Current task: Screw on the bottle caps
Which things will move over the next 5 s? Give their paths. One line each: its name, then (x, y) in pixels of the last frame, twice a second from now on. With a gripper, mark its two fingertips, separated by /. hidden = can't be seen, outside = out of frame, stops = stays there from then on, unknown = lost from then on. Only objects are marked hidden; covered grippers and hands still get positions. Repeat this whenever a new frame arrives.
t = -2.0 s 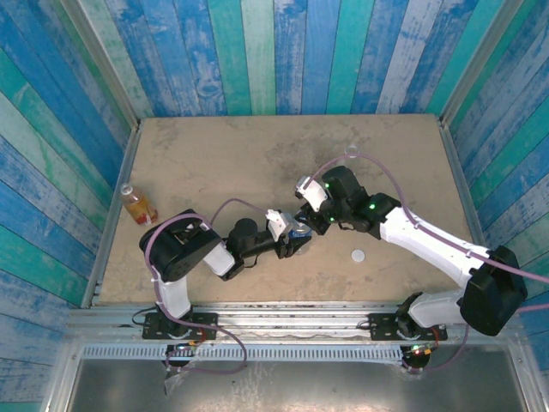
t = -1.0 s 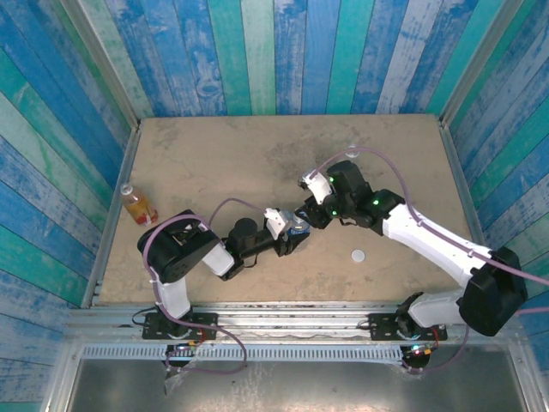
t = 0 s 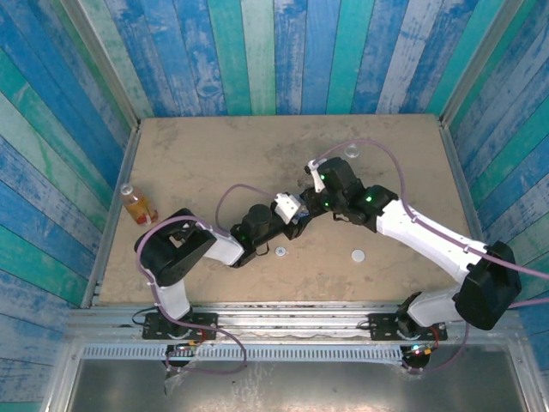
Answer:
clear bottle with blue label: (301, 211) (299, 204) (304, 225) (306, 233) (307, 233) (310, 208) (311, 185) (305, 182) (309, 213) (309, 226) (308, 220)
blue and white bottle cap: (306, 196) (303, 185) (308, 207) (310, 215) (310, 216) (315, 190) (317, 167) (306, 163) (312, 198) (312, 209) (311, 204)
robot's left gripper: (301, 199)/(314, 213) (300, 190)/(313, 203) (309, 211)/(316, 230) (312, 221)/(316, 241) (312, 221)/(316, 241) (313, 197)/(322, 216) (311, 173)/(325, 188) (306, 171)/(318, 187) (316, 203)/(318, 224) (318, 215)/(315, 236) (317, 214)/(315, 235)
robot's right gripper: (302, 198)/(309, 194) (301, 191)/(318, 182) (311, 212)/(320, 195) (306, 222)/(310, 207) (306, 220)/(308, 211) (309, 199)/(313, 191) (313, 169)/(322, 165) (321, 207)/(337, 189) (314, 219)/(322, 196) (306, 217)/(309, 201) (305, 214)/(306, 204)

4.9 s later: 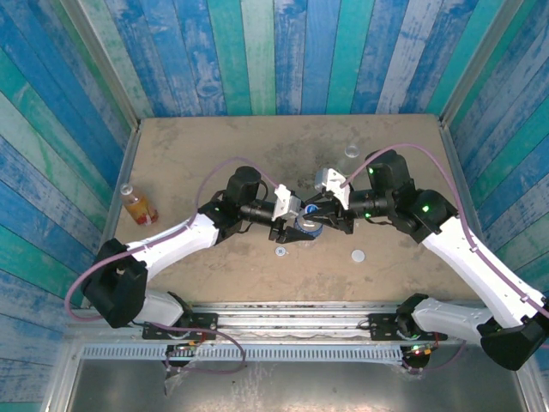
clear bottle with blue label: (309, 226) (306, 197) (300, 181) (305, 185) (306, 196) (307, 201) (307, 207) (307, 205) (304, 200) (295, 182) (290, 180)
blue and white bottle cap: (311, 210) (311, 179) (304, 163) (306, 168) (309, 178) (310, 184) (311, 190) (310, 185) (307, 178) (296, 162) (291, 164)
robot's left gripper: (317, 217)/(314, 238) (308, 185)/(318, 202) (300, 171)/(314, 183) (305, 173)/(316, 191) (309, 183)/(317, 202) (308, 180)/(316, 199) (314, 194)/(317, 215) (313, 193)/(318, 213) (308, 188)/(316, 206) (298, 175)/(312, 190) (284, 166)/(299, 179)
robot's right gripper: (305, 215)/(306, 205) (304, 182)/(309, 175) (298, 163)/(306, 158) (311, 200)/(323, 180) (309, 207)/(318, 185) (308, 202)/(318, 182) (305, 195)/(314, 177) (303, 191)/(307, 181) (300, 182)/(305, 174) (294, 168)/(304, 163) (307, 180)/(329, 160)

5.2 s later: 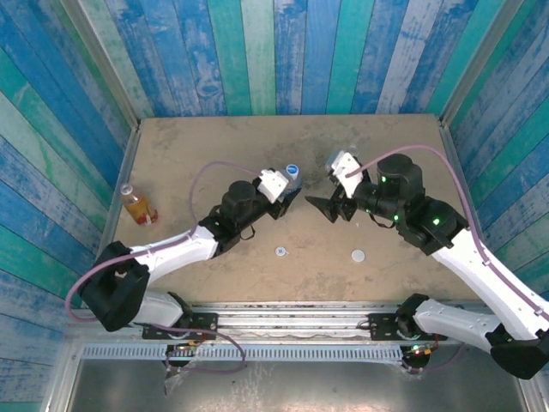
clear bottle with blue label: (289, 184) (284, 198) (281, 207) (282, 205) (284, 198) (287, 210) (291, 224) (291, 220) (289, 212) (288, 203) (290, 198)
blue and white bottle cap: (293, 170) (295, 189) (297, 201) (296, 198) (295, 192) (304, 207) (309, 220) (308, 216) (305, 207) (303, 198) (303, 187)
robot's left gripper: (284, 175)/(299, 189) (281, 193)/(294, 210) (284, 194)/(295, 213) (284, 192)/(295, 210) (280, 183)/(292, 198) (291, 199)/(300, 218) (303, 211)/(309, 232) (303, 210)/(309, 232) (303, 211)/(308, 232) (294, 191)/(305, 209) (291, 186)/(302, 203)
robot's right gripper: (307, 196)/(326, 167) (311, 199)/(313, 173) (300, 208)/(298, 190) (295, 205)/(294, 195) (292, 192)/(299, 188) (299, 201)/(308, 176) (309, 226)/(305, 206) (307, 226)/(304, 211) (308, 226)/(305, 213) (301, 205)/(305, 196) (297, 185)/(315, 179)

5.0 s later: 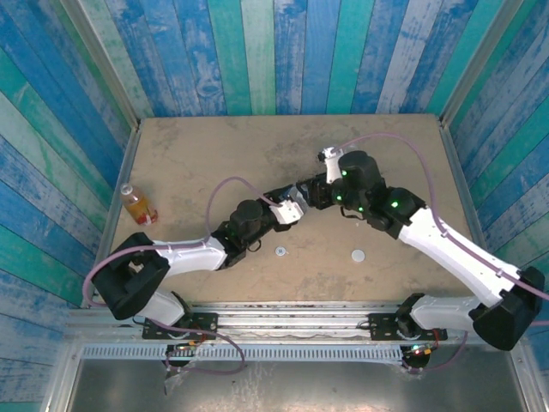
clear bottle with blue label: (290, 198) (297, 220) (298, 227) (300, 222) (297, 194) (295, 216) (294, 217) (293, 194) (288, 178) (295, 202) (296, 206)
blue and white bottle cap: (303, 187) (305, 216) (303, 223) (302, 214) (303, 178) (298, 204) (296, 204) (295, 178) (288, 160) (296, 186) (298, 190)
robot's left gripper: (292, 186)/(302, 204) (307, 210)/(308, 233) (312, 219)/(308, 243) (311, 209)/(310, 233) (300, 180)/(310, 197) (303, 203)/(303, 225) (306, 217)/(300, 239) (298, 185)/(305, 205) (290, 169)/(304, 183) (306, 191)/(305, 212) (308, 205)/(303, 226)
robot's right gripper: (297, 185)/(316, 179) (310, 218)/(311, 192) (303, 232)/(299, 216) (299, 222)/(298, 211) (298, 182)/(306, 176) (298, 212)/(303, 189) (293, 222)/(292, 209) (291, 190)/(295, 181) (288, 170)/(298, 161) (304, 201)/(308, 181) (294, 204)/(295, 190)

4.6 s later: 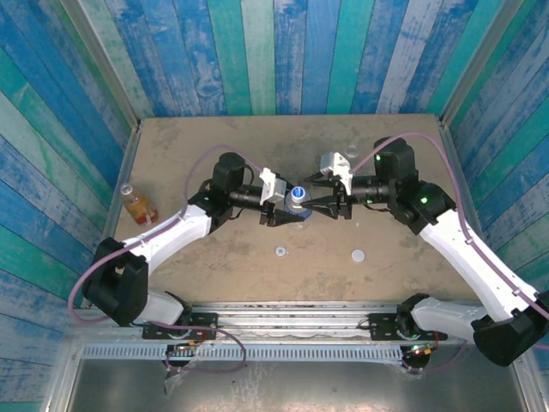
clear bottle with blue label: (297, 209) (296, 205) (295, 201) (294, 200) (291, 196) (286, 178) (280, 161) (276, 158) (273, 155) stops
blue and white bottle cap: (298, 193) (298, 190) (298, 186) (296, 185) (293, 181) (287, 163) (280, 144) (277, 141) (273, 138) stops
robot's left gripper: (307, 198)/(304, 219) (308, 204)/(303, 225) (304, 191)/(306, 211) (302, 185)/(306, 206) (299, 185)/(304, 206) (282, 180)/(297, 206) (240, 188)/(265, 203) (230, 190)/(257, 202) (237, 183)/(263, 191) (242, 172)/(269, 178) (245, 172)/(271, 179)
robot's right gripper: (302, 204)/(305, 184) (294, 203)/(294, 193) (292, 193)/(295, 184) (289, 193)/(294, 179) (289, 188)/(292, 179) (290, 175)/(295, 168) (276, 148)/(283, 143) (266, 138)/(276, 133) (290, 128)/(312, 119) (341, 143)/(365, 138) (341, 149)/(355, 146)

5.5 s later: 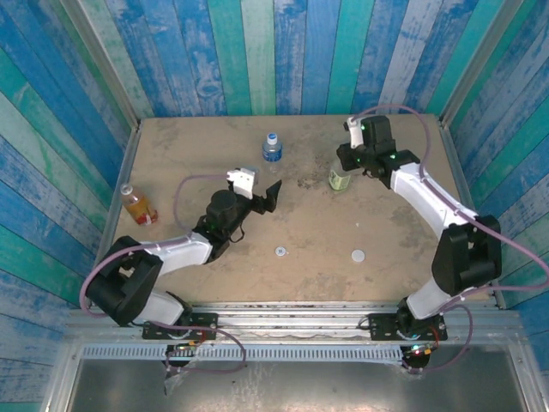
clear bottle with green label: (342, 172) (303, 185) (296, 191) (295, 191) (297, 191) (299, 193) (300, 193) (302, 204) (304, 214) (306, 225) (306, 225)
robot's left gripper: (254, 172)/(280, 182) (288, 175)/(310, 195) (295, 176)/(312, 195) (298, 179)/(311, 194) (300, 175)/(316, 194) (301, 178)/(317, 198) (305, 182)/(317, 197) (307, 197)/(316, 213) (307, 207)/(315, 225) (309, 212)/(315, 229) (309, 213)/(315, 230)
robot's right gripper: (338, 152)/(350, 149) (303, 166)/(314, 161) (300, 168)/(310, 163) (299, 170)/(310, 166) (298, 177)/(308, 172) (300, 177)/(311, 172) (299, 177)/(312, 171) (322, 183)/(345, 172) (353, 238)/(375, 236) (351, 250)/(368, 250) (350, 254)/(366, 254)

